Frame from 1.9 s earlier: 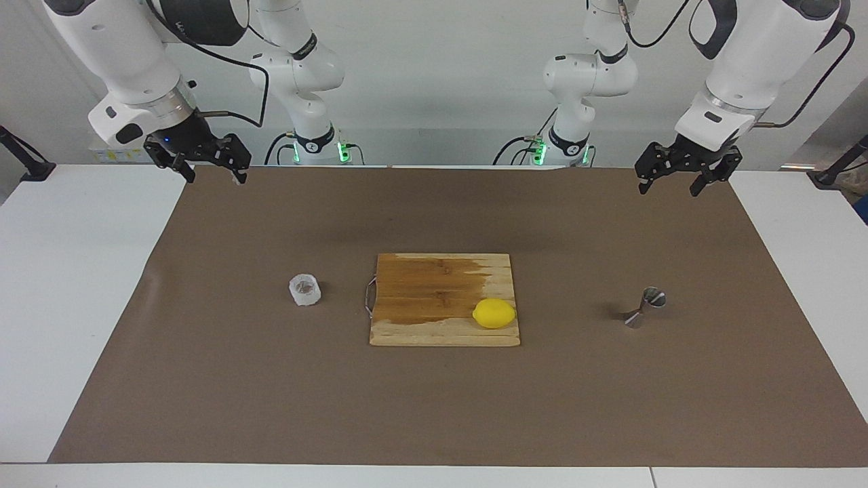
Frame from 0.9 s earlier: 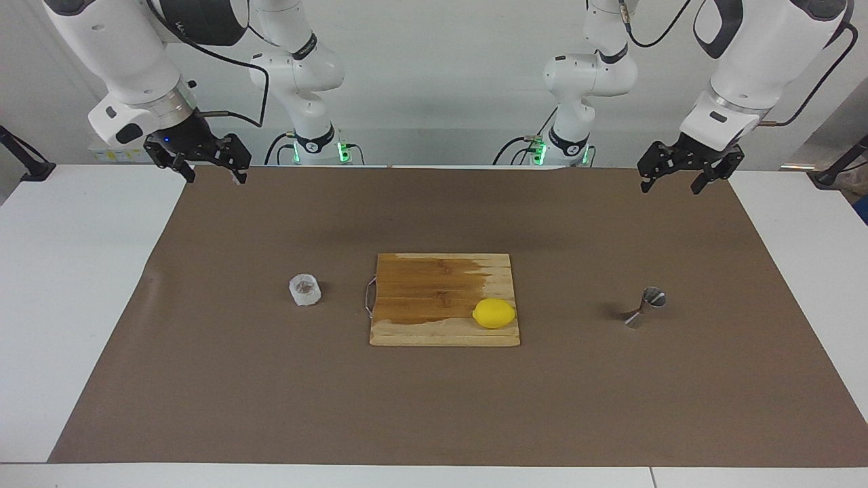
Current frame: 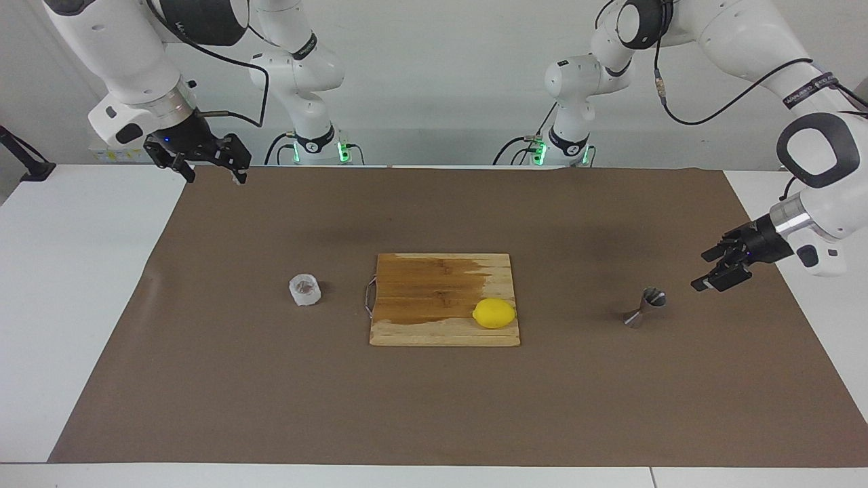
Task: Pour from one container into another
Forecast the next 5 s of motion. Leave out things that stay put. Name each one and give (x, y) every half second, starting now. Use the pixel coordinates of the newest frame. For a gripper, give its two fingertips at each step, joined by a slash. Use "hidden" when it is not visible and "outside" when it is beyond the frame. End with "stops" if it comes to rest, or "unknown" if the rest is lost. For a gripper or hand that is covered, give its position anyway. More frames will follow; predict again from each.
robot's left gripper: (698, 287)/(706, 260) (697, 324)/(689, 291) (677, 331)/(662, 297) (660, 329)/(640, 296) (661, 329)/(638, 296) (661, 329)/(637, 296) (662, 330)/(638, 297) (663, 331)/(638, 298) (664, 331)/(638, 298) (654, 327)/(636, 304) (647, 315)/(639, 306)

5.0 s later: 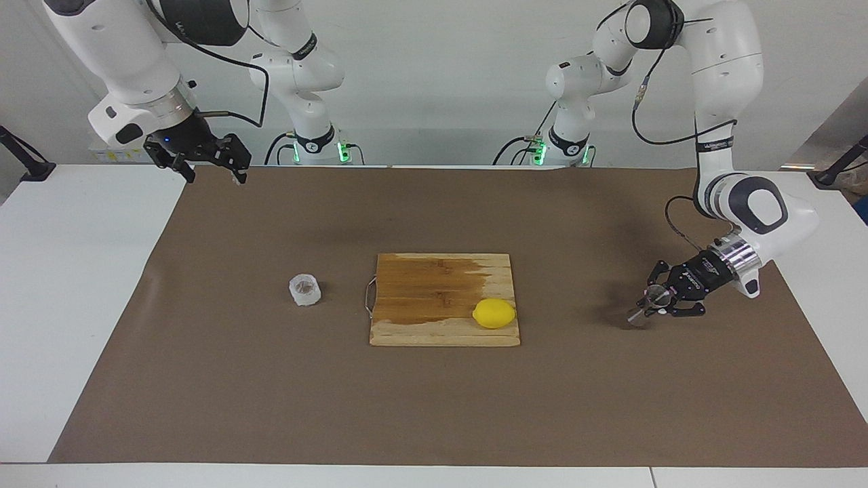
metal jigger: (648, 305) (578, 278) (475, 265) (446, 270) (445, 276) (447, 280) (453, 281) stops
robot's left gripper: (648, 316)/(640, 307) (579, 290)/(574, 280) (475, 277)/(470, 268) (443, 279)/(439, 270) (443, 288)/(438, 279) (446, 290)/(441, 282) (454, 298)/(442, 278) (471, 298)/(450, 268) (474, 280)/(450, 254) (483, 278)/(466, 258) (504, 277)/(500, 263)
robot's right gripper: (194, 178)/(242, 179) (194, 178)/(242, 179) (194, 178)/(242, 179) (194, 178)/(242, 179) (183, 174)/(230, 174) (187, 188)/(235, 182) (209, 214)/(255, 204) (228, 245)/(266, 219) (248, 274)/(271, 240) (274, 299)/(290, 264) (293, 311)/(306, 277)

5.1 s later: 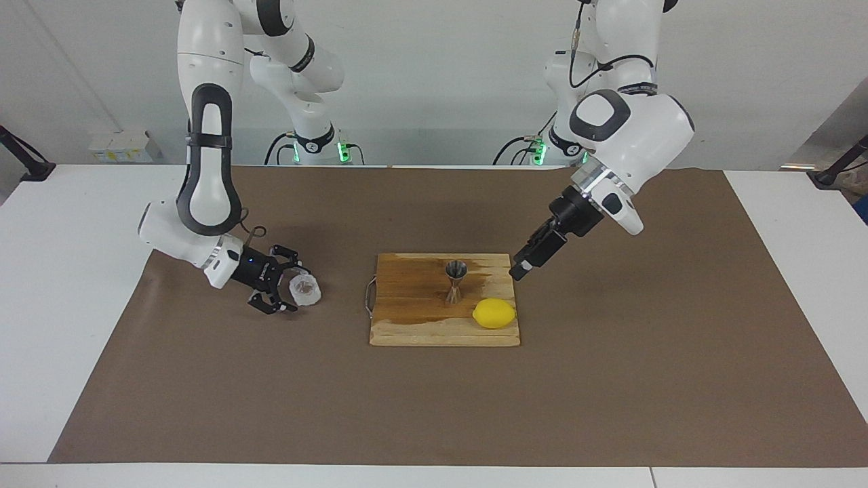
small translucent cup: (305, 289) (305, 289) (312, 290) (348, 282) (390, 270) (417, 261) (428, 256) (433, 257) (437, 261) stops
robot's left gripper: (516, 276)/(518, 263) (558, 251)/(583, 244) (620, 212)/(661, 210) (670, 198)/(716, 197) stops
robot's right gripper: (297, 309)/(309, 276) (309, 308)/(318, 277) (323, 308)/(328, 293) (358, 300)/(363, 283) (394, 290)/(400, 274) (418, 282)/(423, 266) (432, 275)/(435, 260) (436, 276)/(438, 262) (442, 277)/(442, 264) stops

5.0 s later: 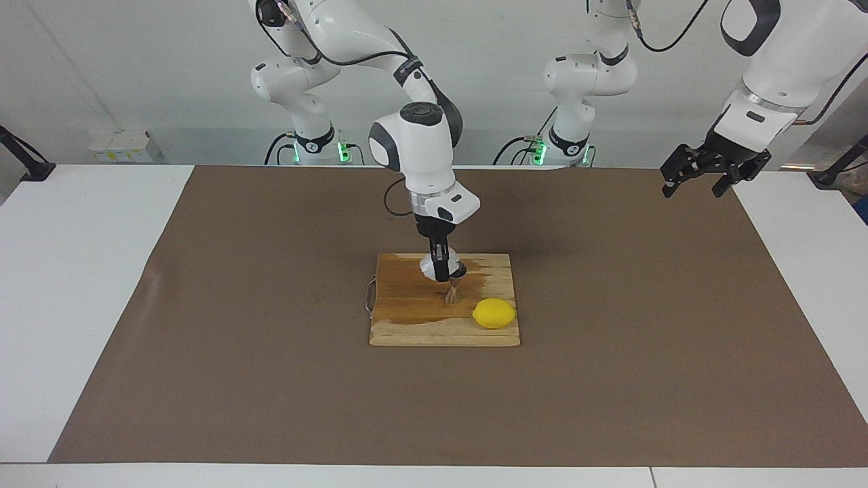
small translucent cup: (438, 266) (438, 259) (433, 255) (378, 271) (322, 275) (306, 275) (307, 281) stops
robot's right gripper: (444, 283)/(443, 270) (444, 278)/(444, 265) (437, 278)/(441, 263) (382, 298)/(387, 282) (327, 295)/(331, 280) (319, 292)/(323, 278) (315, 297)/(322, 273) (307, 296)/(315, 267) (302, 284)/(313, 252) (281, 281)/(303, 250) (255, 265)/(289, 244)

